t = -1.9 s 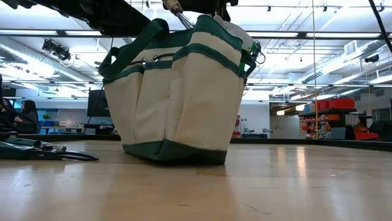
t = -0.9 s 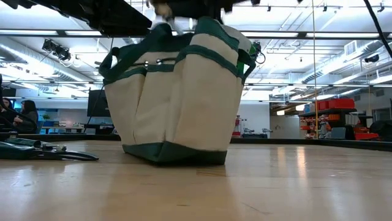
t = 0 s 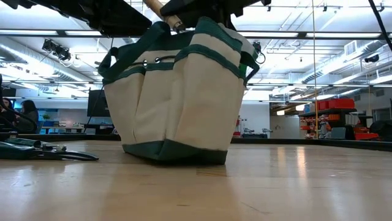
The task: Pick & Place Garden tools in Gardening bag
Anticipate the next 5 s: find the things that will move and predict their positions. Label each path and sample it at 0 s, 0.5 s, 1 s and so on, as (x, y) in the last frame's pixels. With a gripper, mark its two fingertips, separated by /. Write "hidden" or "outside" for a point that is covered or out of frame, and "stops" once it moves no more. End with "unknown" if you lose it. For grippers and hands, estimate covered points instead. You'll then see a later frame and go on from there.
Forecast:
green pruning shears: (38, 150) (38, 150) (38, 150) (38, 150) (38, 150) (38, 150) (38, 150) (38, 150) (37, 150) (33, 143) (30, 135)
robot's left gripper: (149, 32)/(151, 25) (149, 32)/(151, 25) (149, 32)/(151, 25) (145, 25)/(143, 18) (93, 2)/outside (48, 51)/(14, 31) (45, 102)/(19, 97) (36, 135)/(8, 135) (38, 148)/(8, 151) (38, 156)/(19, 159) (29, 157)/(22, 158)
robot's right gripper: (163, 14)/(165, 19) (162, 16)/(165, 22) (161, 13)/(167, 27) outside/(160, 6) outside/(162, 9) outside/(162, 9) stops

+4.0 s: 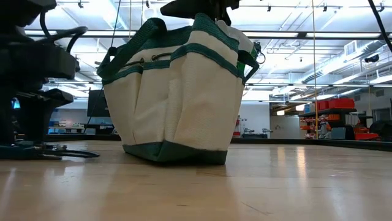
green pruning shears: (37, 150) (33, 142) (29, 134) (26, 126) (49, 86) (72, 46) (98, 26) (128, 36) (158, 47) (162, 42) (161, 57)
robot's left gripper: (38, 149)/(8, 153) (37, 156)/(20, 159) (29, 157)/(22, 158) (25, 132)/(19, 131) (41, 63)/(36, 61) (65, 27)/(62, 25) (101, 25)/(97, 25) (139, 24)/(135, 25) (161, 31)/(156, 33) (168, 27)/(163, 29) (174, 43)/(168, 46)
robot's right gripper: outside/(162, 11) outside/(162, 11) outside/(162, 11) outside/(165, 9) (162, 7)/(167, 18) (179, 30)/(184, 37) (204, 32)/(208, 37) (221, 38)/(225, 42) (223, 40)/(226, 44) stops

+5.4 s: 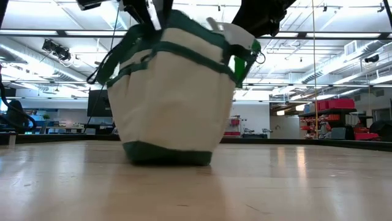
white and green spray bottle: (216, 71) (208, 74) stops
robot's left gripper: (167, 46)/(160, 49) (168, 46)/(162, 48) (170, 46)/(159, 50) (180, 34)/(166, 44) (159, 11)/(149, 11) outside (125, 2)/outside (123, 34)/(118, 28) (117, 54)/(111, 49) (112, 71)/(106, 66) (105, 89)/(98, 85)
robot's right gripper: (224, 41)/(227, 45) (224, 41)/(227, 45) (224, 41)/(227, 45) (224, 41)/(227, 45) (225, 41)/(228, 44) (249, 3)/(251, 7) (275, 11)/(275, 18) (289, 32)/(288, 39) (293, 45)/(292, 52) (293, 50)/(292, 57) (294, 61)/(293, 67)

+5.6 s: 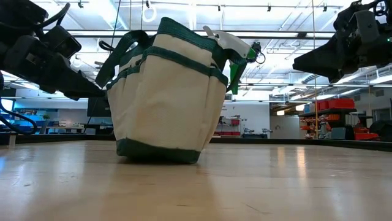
robot's left gripper: (103, 95)/(97, 90) (104, 94)/(97, 89) (105, 71)/(99, 63) (104, 53)/(97, 42) (102, 37)/(95, 25) (103, 39)/(98, 27) stops
robot's right gripper: (294, 61)/(293, 66) (297, 61)/(295, 66) (295, 54)/(295, 60) (305, 38)/(306, 45) (316, 29)/(317, 36) stops

